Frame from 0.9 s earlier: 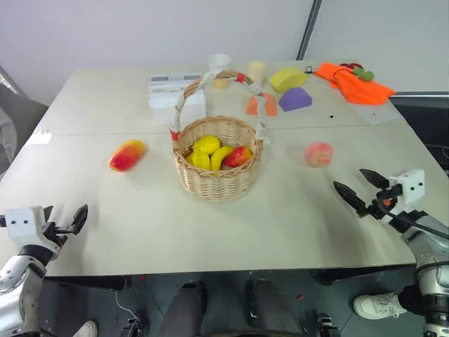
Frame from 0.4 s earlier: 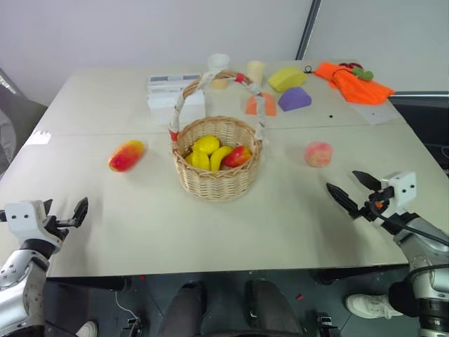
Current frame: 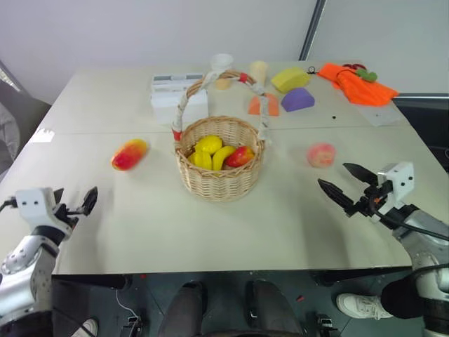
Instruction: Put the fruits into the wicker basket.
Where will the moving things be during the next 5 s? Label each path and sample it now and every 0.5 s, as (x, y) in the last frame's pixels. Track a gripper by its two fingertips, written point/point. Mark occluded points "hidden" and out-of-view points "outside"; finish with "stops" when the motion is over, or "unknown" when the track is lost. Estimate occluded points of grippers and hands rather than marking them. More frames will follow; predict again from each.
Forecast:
red-yellow mango: (128, 155) (128, 155) (128, 155) (164, 154) (199, 153) (223, 153) (225, 154) (222, 153) (219, 153) stops
pink peach: (319, 154) (319, 154) (319, 154) (319, 154) (319, 154) (322, 154) (326, 153) (294, 155) (233, 153) (211, 163) (206, 165)
left gripper: (63, 188)/(97, 186) (90, 148)/(124, 150) (112, 151)/(137, 157) (150, 143)/(172, 159) (189, 136)/(206, 161) (207, 142)/(222, 173) (199, 151)/(214, 184) (168, 148)/(186, 177) (149, 151)/(168, 176) (152, 152)/(171, 174) (158, 151)/(177, 174)
right gripper: (318, 179)/(342, 164) (272, 184)/(287, 147) (254, 192)/(270, 153) (265, 175)/(285, 145) (276, 159)/(300, 137) (293, 147)/(319, 134) (310, 147)/(332, 139) (286, 155)/(300, 139) (236, 151)/(252, 127) (242, 146)/(266, 121) (245, 130)/(263, 118)

